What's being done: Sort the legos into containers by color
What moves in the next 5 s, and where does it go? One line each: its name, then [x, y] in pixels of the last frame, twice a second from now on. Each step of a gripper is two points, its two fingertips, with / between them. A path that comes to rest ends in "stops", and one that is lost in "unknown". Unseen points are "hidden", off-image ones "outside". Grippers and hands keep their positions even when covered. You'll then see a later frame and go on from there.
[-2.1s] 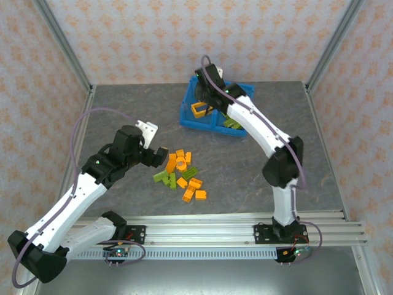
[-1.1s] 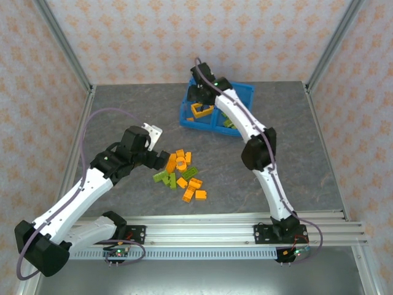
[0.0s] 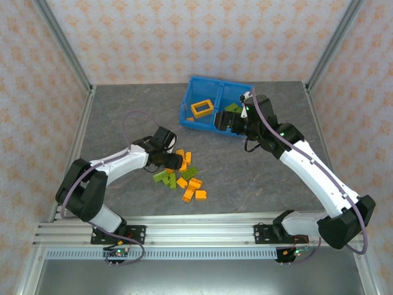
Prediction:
long orange brick: [171, 167] [171, 168] hidden hidden [203, 108] stops
robot's left gripper: [166, 160]/[178, 163] [169, 162]/[175, 163] [168, 139]/[174, 140] [190, 98]/[196, 98] [200, 93]/[209, 94] [193, 96]/[205, 98] [162, 118]/[176, 118] [166, 156]/[177, 156] [167, 154]/[177, 154] [166, 159]/[176, 159] [167, 147]/[173, 147]
robot's right gripper: [219, 118]/[241, 121] [220, 117]/[242, 121] [222, 116]/[245, 120] [227, 115]/[249, 120] [233, 117]/[255, 124] [233, 118]/[256, 124] [224, 119]/[246, 125] stops

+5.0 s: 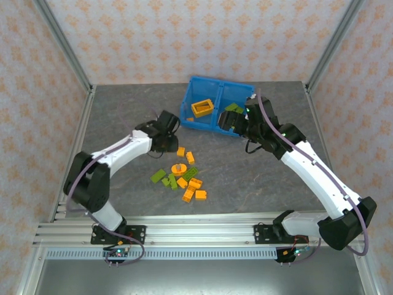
small orange brick: [182, 183] [182, 183] [182, 183] [182, 183] [182, 183] [182, 182] [182, 181] [182, 177] stops
robot's left gripper: [167, 146]/[173, 146] [190, 92]/[196, 93] [199, 93]/[208, 94] [192, 90]/[204, 91] [137, 110]/[155, 113] [136, 131]/[159, 139] [136, 130]/[160, 138] [136, 130]/[160, 138] [136, 130]/[160, 139] [143, 132]/[165, 143] [143, 132]/[165, 143]
robot's right gripper: [224, 119]/[246, 126] [225, 119]/[247, 126] [229, 119]/[251, 126] [227, 122]/[250, 129] [189, 165]/[210, 162] [186, 176]/[207, 173] [184, 177]/[204, 173] [184, 173]/[199, 168] [193, 169]/[206, 166] [210, 143]/[223, 144] [191, 160]/[212, 159]

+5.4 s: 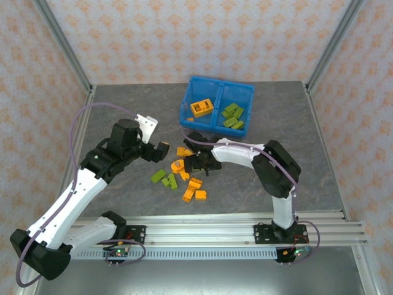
narrow orange brick: [189, 154] [189, 154] [189, 155] [189, 155] [189, 155] [189, 155] [189, 155] [189, 156] [190, 156] [190, 146] hidden
rounded orange piece: [177, 166] [177, 166] [177, 166] [177, 166] [177, 166] [177, 166] [177, 166] [177, 163] [176, 160] [173, 159] [173, 159]
long green brick: [196, 168] hidden hidden hidden [231, 99] stops
robot's left gripper: [143, 132]/[165, 144] [143, 133]/[165, 144] [149, 135]/[169, 151] [146, 138]/[165, 154] [147, 139]/[166, 155] [146, 132]/[169, 140] [174, 151]/[190, 145] [183, 157]/[194, 152] [186, 157]/[191, 154] [188, 143]/[193, 142] [191, 93]/[195, 92]
robot's right gripper: [190, 169]/[211, 166] [196, 166]/[209, 165] [221, 118]/[234, 120] [225, 90]/[238, 93] [224, 90]/[240, 94] [242, 95]/[264, 102] [252, 119]/[275, 127] [251, 121]/[274, 129] [253, 122]/[276, 129] [263, 125]/[286, 134] [260, 126]/[284, 135]

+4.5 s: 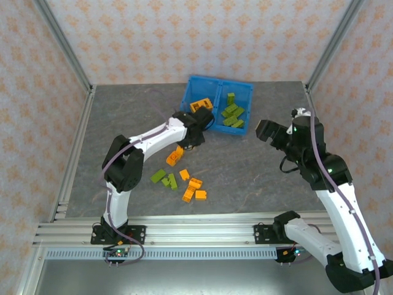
narrow orange brick: [190, 146] hidden hidden [204, 117] stops
rounded orange piece: [173, 159] [173, 159] [173, 159] [173, 159] [173, 159] [173, 159] hidden hidden [197, 112] [198, 115] [198, 116]
robot's left gripper: [188, 144]/[192, 143] [191, 93]/[195, 92] [197, 111]/[204, 110] [187, 104]/[199, 103] [168, 141]/[183, 147] [168, 152]/[183, 159] [172, 153]/[177, 155] [175, 108]/[182, 110] [190, 100]/[197, 102] [191, 91]/[205, 94] [171, 105]/[187, 108]
robot's right gripper: [263, 124]/[286, 133] [261, 126]/[284, 135] [261, 128]/[284, 138] [261, 128]/[282, 139] [252, 128]/[272, 138] [250, 131]/[271, 141] [250, 131]/[271, 142] [250, 131]/[271, 142] [252, 131]/[272, 143] [252, 133]/[272, 145] [250, 134]/[270, 146]

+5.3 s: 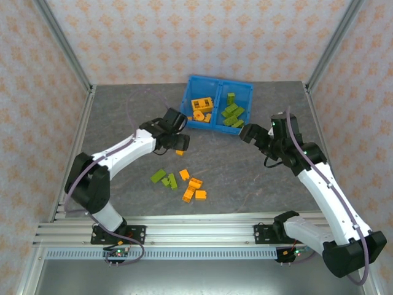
small orange brick: [180, 150] hidden hidden hidden hidden [192, 99] stops
robot's left gripper: [170, 139]/[184, 142] [174, 149]/[187, 152] [176, 147]/[182, 149] [187, 87]/[194, 88] [196, 90]/[203, 92] [192, 82]/[204, 83] [156, 90]/[175, 90] [142, 165]/[159, 164] [151, 174]/[165, 174] [153, 173]/[162, 173] [153, 168]/[160, 167]
robot's right gripper: [244, 133]/[263, 145] [241, 133]/[259, 144] [242, 132]/[260, 144] [243, 132]/[261, 144] [253, 138]/[271, 151] [253, 141]/[272, 153] [221, 153]/[242, 158] [207, 150]/[228, 154] [214, 150]/[235, 154] stops

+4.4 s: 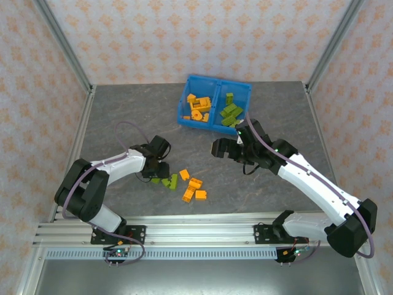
long green brick: [157, 176] hidden hidden hidden hidden [220, 115] [220, 115] [220, 115] hidden hidden hidden
robot's left gripper: [153, 174]/[164, 174] [153, 172]/[160, 171] [178, 117]/[185, 117] [226, 95]/[232, 96] [222, 93]/[234, 95] [211, 65]/[226, 67] [145, 116]/[161, 117] [122, 140]/[142, 138] [120, 145]/[144, 146] [122, 141]/[146, 143] [126, 140]/[149, 143]
robot's right gripper: [215, 149]/[236, 154] [216, 149]/[237, 153] [231, 141]/[252, 149] [250, 144]/[271, 154] [251, 146]/[273, 157] [234, 148]/[256, 155] [192, 171]/[212, 165] [181, 179]/[196, 172] [185, 174]/[192, 171] [185, 127]/[193, 126] [189, 100]/[195, 100]

